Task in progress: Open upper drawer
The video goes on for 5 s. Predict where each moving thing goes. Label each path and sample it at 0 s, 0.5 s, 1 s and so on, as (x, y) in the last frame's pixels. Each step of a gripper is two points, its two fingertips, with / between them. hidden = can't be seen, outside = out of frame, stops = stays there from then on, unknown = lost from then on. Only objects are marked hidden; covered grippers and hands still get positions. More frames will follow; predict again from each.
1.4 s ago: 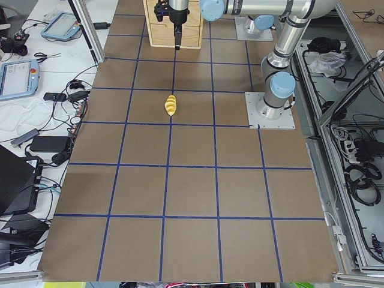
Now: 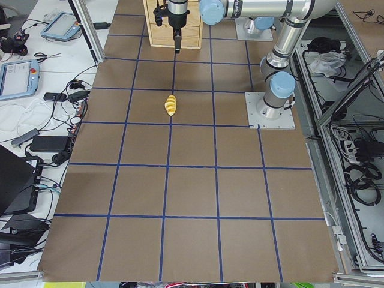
black gripper: (177, 53)/(178, 50) (175, 51)/(176, 49) (174, 49)/(175, 46) (173, 40)/(175, 37) (173, 31)/(175, 29) (173, 26)/(175, 24) (174, 26)/(176, 24) (174, 27)/(177, 25) (174, 28)/(177, 26) (173, 29)/(176, 27) (170, 31)/(173, 29)

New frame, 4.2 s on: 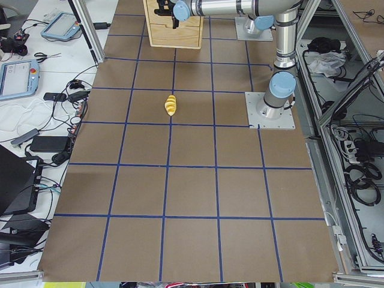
wooden drawer with black handle: (173, 6) (173, 7) (173, 9) (173, 10) (172, 13) (172, 16) (172, 19) stops
black gripper: (174, 28)/(177, 26) (172, 30)/(175, 28) (169, 32)/(172, 29) (167, 34)/(170, 31) (166, 36)/(169, 34) (165, 40)/(168, 37) (163, 42)/(166, 40) (163, 42)/(166, 39) (164, 38)/(167, 36) (165, 36)/(167, 33) (163, 41)/(165, 39)

